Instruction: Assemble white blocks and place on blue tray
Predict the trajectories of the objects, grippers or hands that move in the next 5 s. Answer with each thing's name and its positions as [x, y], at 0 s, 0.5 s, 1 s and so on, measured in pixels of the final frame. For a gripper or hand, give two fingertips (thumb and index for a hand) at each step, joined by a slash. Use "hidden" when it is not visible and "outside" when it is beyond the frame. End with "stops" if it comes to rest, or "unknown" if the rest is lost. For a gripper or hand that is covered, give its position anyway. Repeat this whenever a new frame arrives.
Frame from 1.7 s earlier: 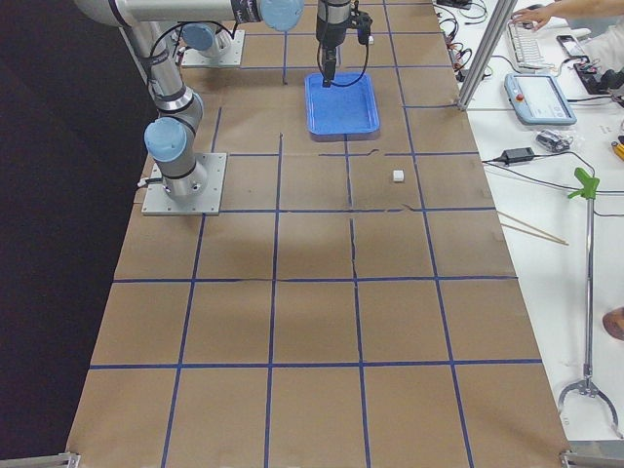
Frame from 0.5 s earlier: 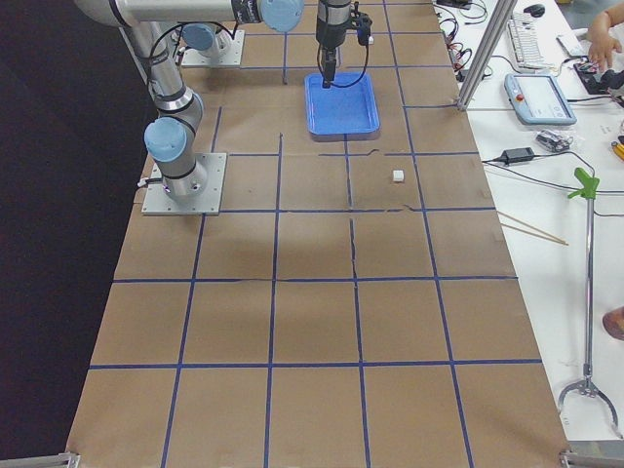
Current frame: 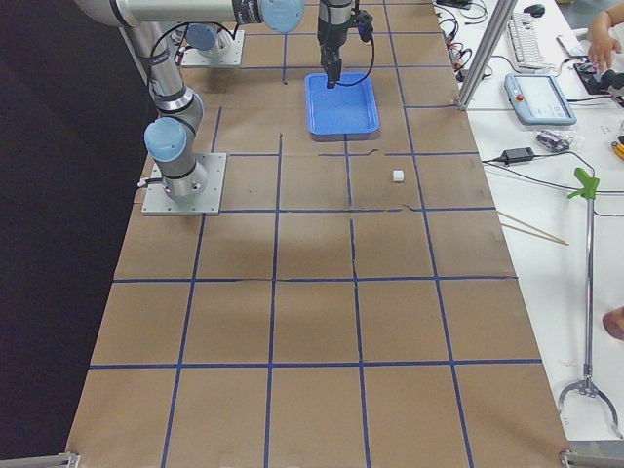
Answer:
small white block: [371, 40] hidden hidden hidden hidden [368, 43] [357, 53] [347, 63] [340, 74] [336, 85] [332, 96]
robot's left gripper: outside/[344, 3] [359, 11]/[363, 22] [365, 22]/[370, 34] [366, 32]/[370, 43] [367, 39]/[369, 45] [369, 35]/[369, 39] [356, 46]/[352, 49] [348, 61]/[341, 63] [340, 80]/[332, 80] [335, 95]/[327, 94] [335, 99]/[327, 98]
robot's right gripper: [325, 68]/[333, 88] [332, 78]/[355, 93] [359, 98]/[390, 102] [394, 129]/[424, 128] [393, 147]/[420, 147] [387, 161]/[412, 160] [382, 176]/[407, 176] [384, 177]/[409, 178] [386, 179]/[405, 179] [391, 178]/[402, 178] [398, 167]/[408, 167]

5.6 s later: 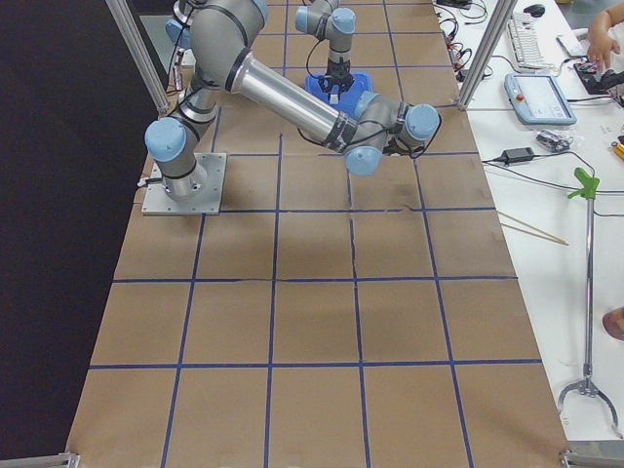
person's hand: [591, 61]/[600, 71] [591, 61]/[600, 71] [591, 61]/[600, 71] [591, 61]/[600, 71] [590, 60]/[599, 69] [589, 58]/[598, 66] [589, 56]/[595, 62] [588, 53]/[586, 54] [586, 50]/[576, 46] [584, 47]/[571, 41] [581, 43]/[570, 38]
robot's left gripper: [338, 100]/[329, 100] [337, 101]/[328, 101] [346, 91]/[328, 92] [345, 53]/[326, 56] [341, 15]/[322, 19] outside/[329, 7] outside stops
robot's right gripper: [379, 147]/[389, 148] [351, 136]/[361, 136] [344, 136]/[354, 136] [343, 130]/[353, 129] [339, 113]/[348, 113] [335, 104]/[343, 104] [330, 109]/[339, 109] stops

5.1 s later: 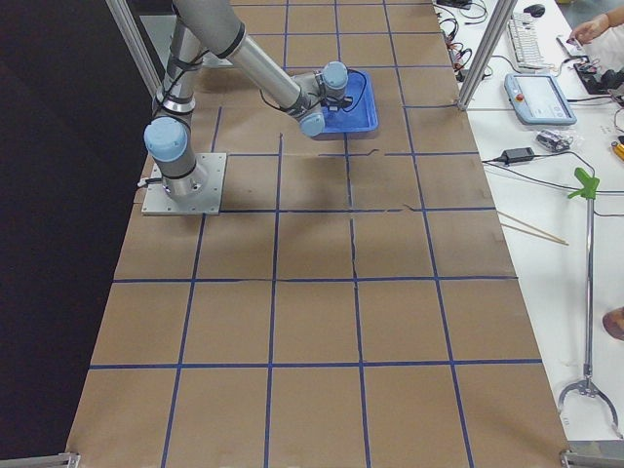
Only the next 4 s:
robot's right gripper: [329, 108]/[337, 109] [328, 108]/[337, 108] [328, 106]/[336, 107] [327, 106]/[337, 107] [325, 106]/[339, 107] [325, 102]/[347, 105] [327, 98]/[347, 109] [331, 90]/[343, 109] [326, 65]/[329, 85]

